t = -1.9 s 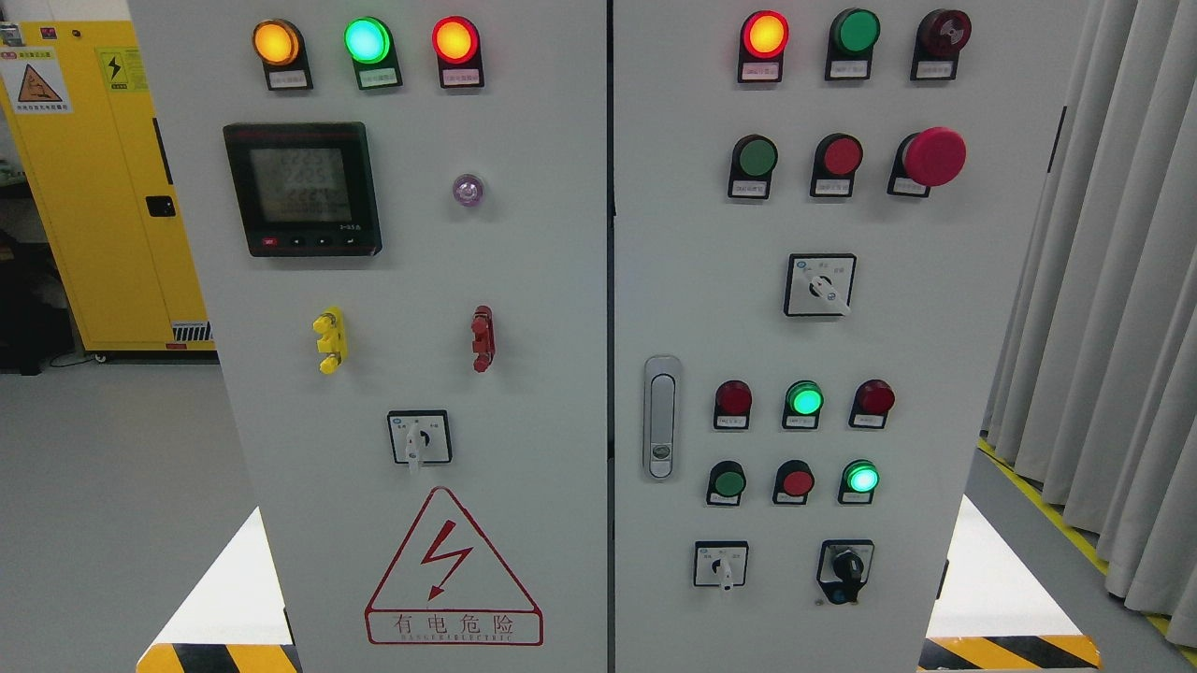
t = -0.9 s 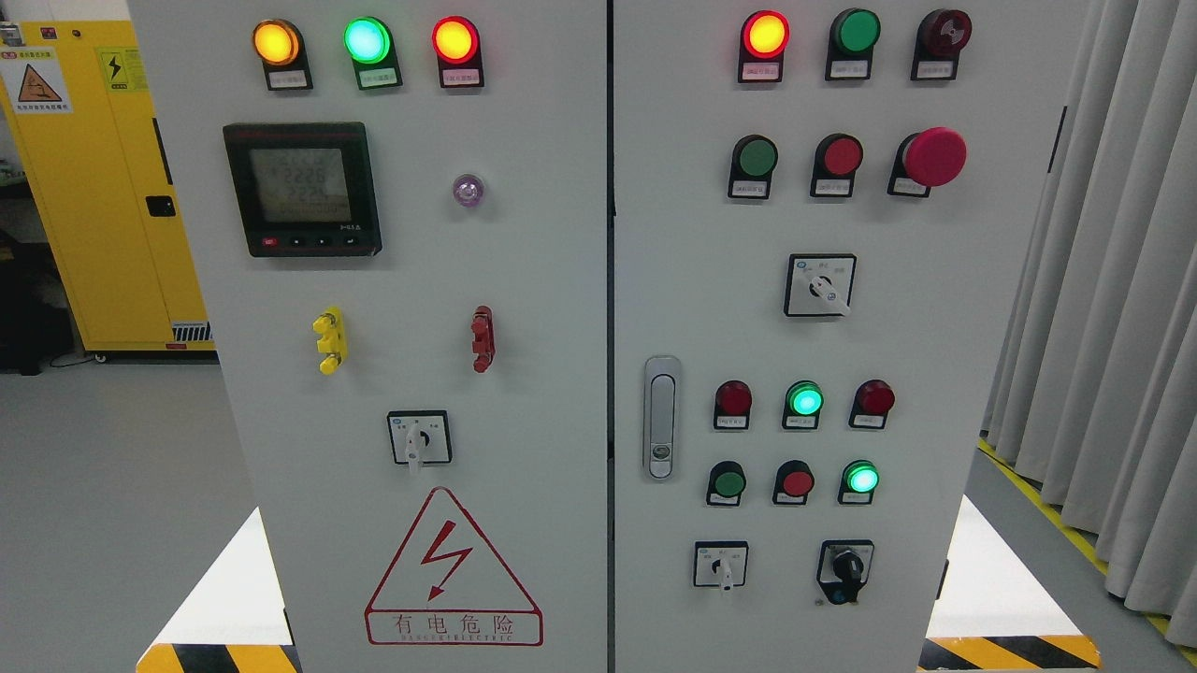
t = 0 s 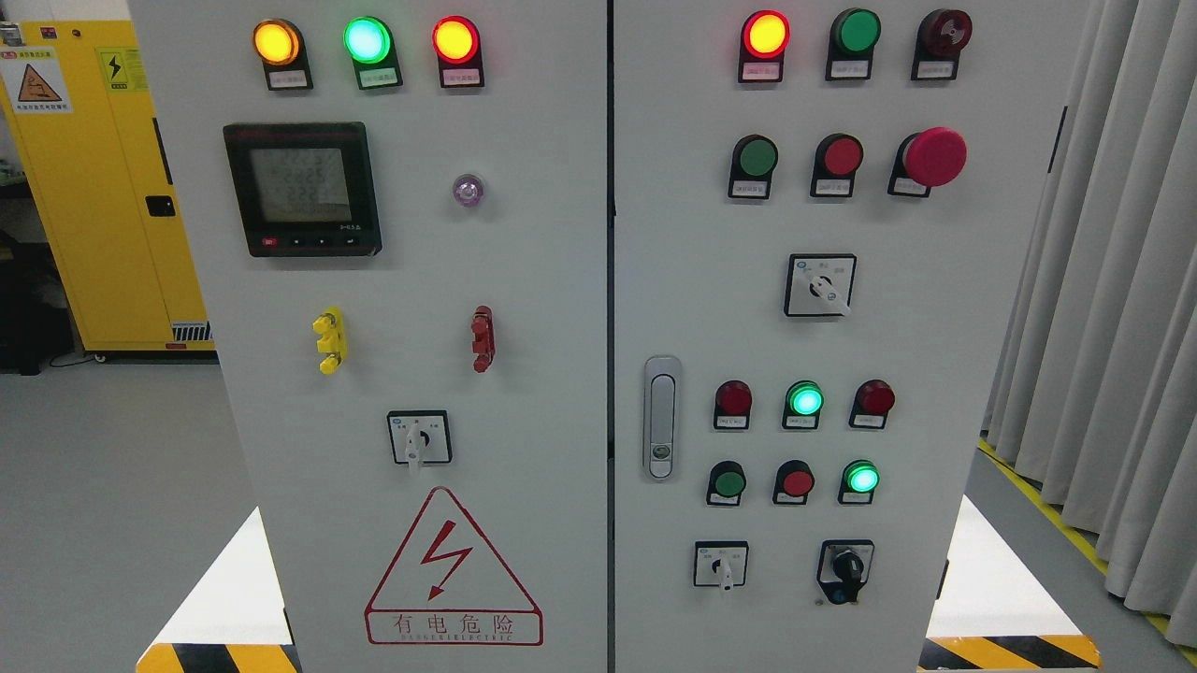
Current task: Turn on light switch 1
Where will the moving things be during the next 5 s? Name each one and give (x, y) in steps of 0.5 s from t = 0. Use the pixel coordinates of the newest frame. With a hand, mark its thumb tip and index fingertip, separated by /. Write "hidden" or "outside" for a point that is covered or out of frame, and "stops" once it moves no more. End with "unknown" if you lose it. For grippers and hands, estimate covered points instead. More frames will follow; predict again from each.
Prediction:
left robot hand: outside outside outside outside (423, 626)/(402, 632) (423, 598)/(403, 605) (424, 550)/(404, 560) (422, 519)/(401, 532) (421, 495)/(402, 509) (425, 477)/(405, 493) (430, 464)/(410, 479)

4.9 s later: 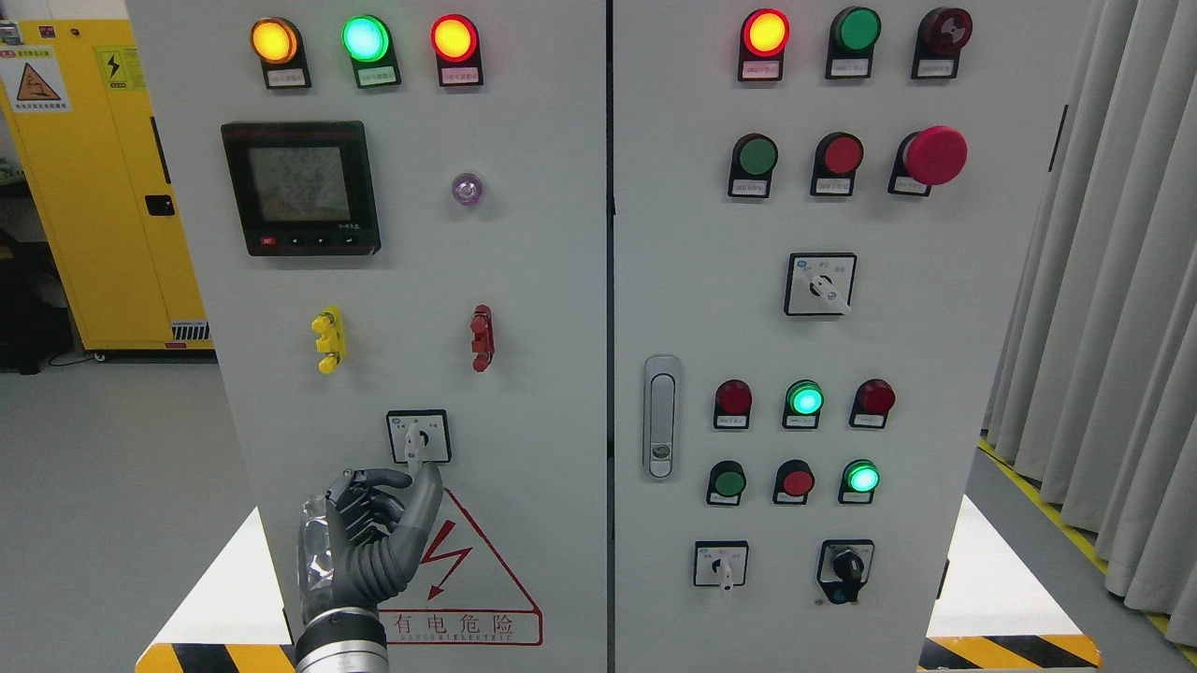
left robot hand: (430, 466)/(410, 480) (431, 456)/(410, 472) (431, 449)/(407, 466) (429, 447)/(406, 464) stops

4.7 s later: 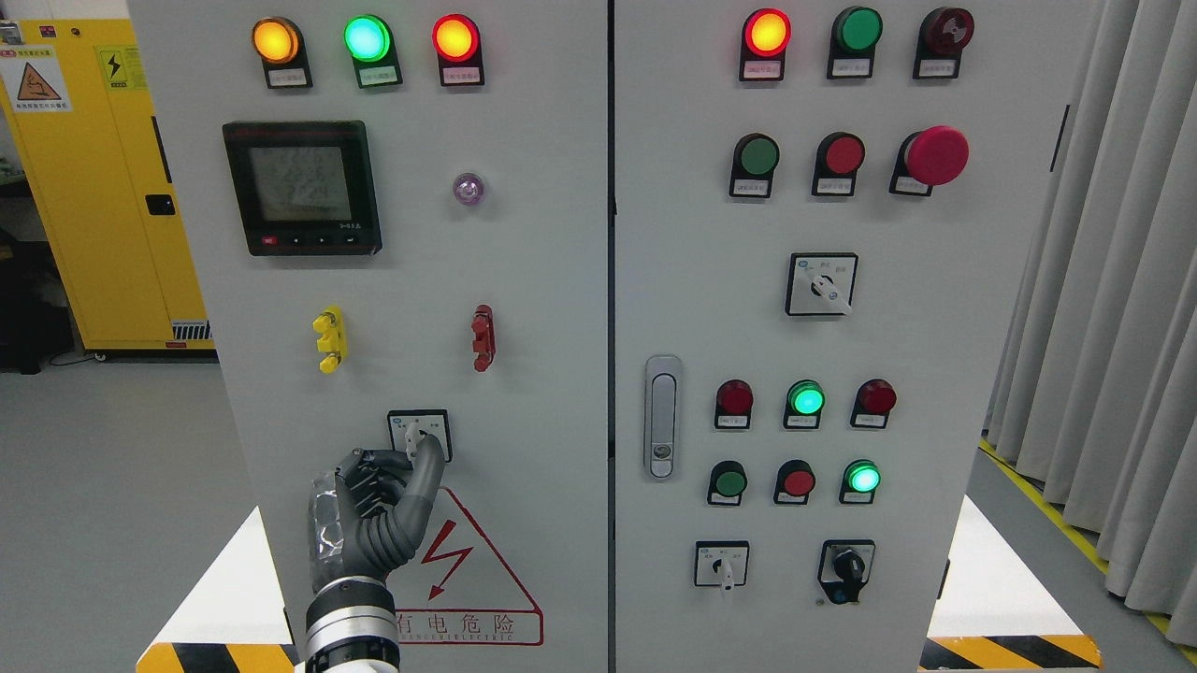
left robot hand: (428, 439)/(408, 460) (425, 437)/(406, 459) (423, 435)/(405, 458) (419, 434)/(404, 458) (419, 434)/(402, 459) (421, 434)/(403, 461) (426, 434)/(406, 466) (413, 452)/(395, 488) (404, 537)/(387, 563) outside outside

